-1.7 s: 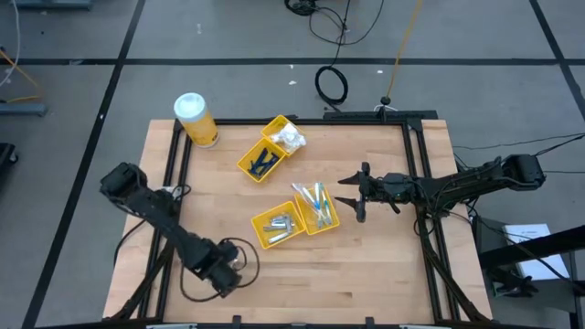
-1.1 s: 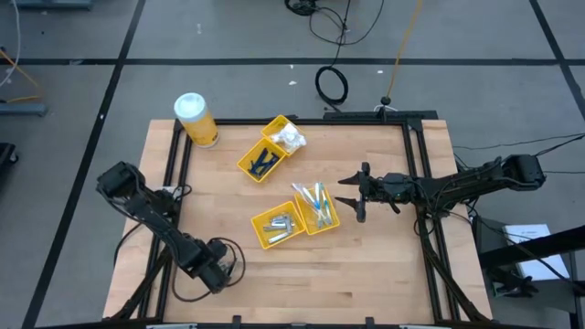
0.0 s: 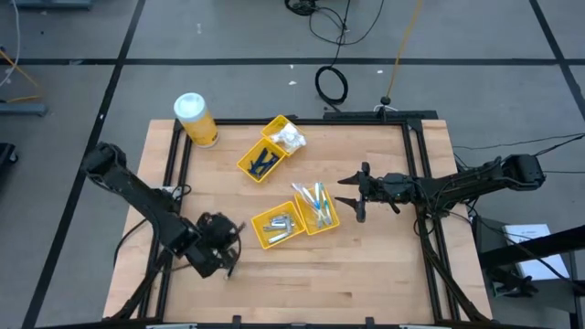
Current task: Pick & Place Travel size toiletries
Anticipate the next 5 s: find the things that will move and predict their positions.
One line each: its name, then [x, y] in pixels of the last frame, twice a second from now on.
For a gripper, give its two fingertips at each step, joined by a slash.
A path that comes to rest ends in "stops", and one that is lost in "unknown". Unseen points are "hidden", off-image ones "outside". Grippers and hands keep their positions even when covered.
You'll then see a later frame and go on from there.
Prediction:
robot's left gripper: [236, 237]/[237, 239] [269, 226]/[270, 228] [264, 229]/[267, 235] [260, 224]/[265, 236] [233, 263]/[241, 269] [228, 274]/[235, 278] [228, 272]/[233, 276] [241, 257]/[242, 258] [268, 224]/[269, 225] [270, 222]/[272, 225] [278, 216]/[283, 225]

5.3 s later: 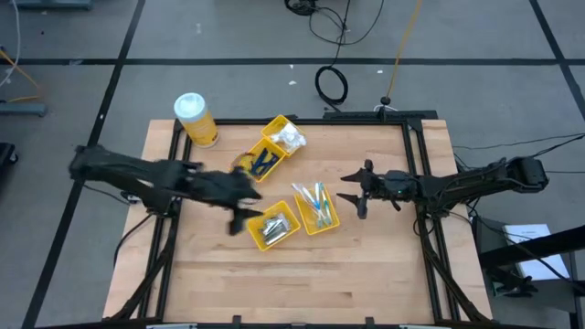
robot's left gripper: [267, 198]/[268, 212] [234, 187]/[236, 200] [227, 186]/[227, 199] stops
robot's right gripper: [336, 193]/[339, 180] [356, 195]/[355, 181] [368, 195]/[367, 181] [367, 199]/[366, 185] stops

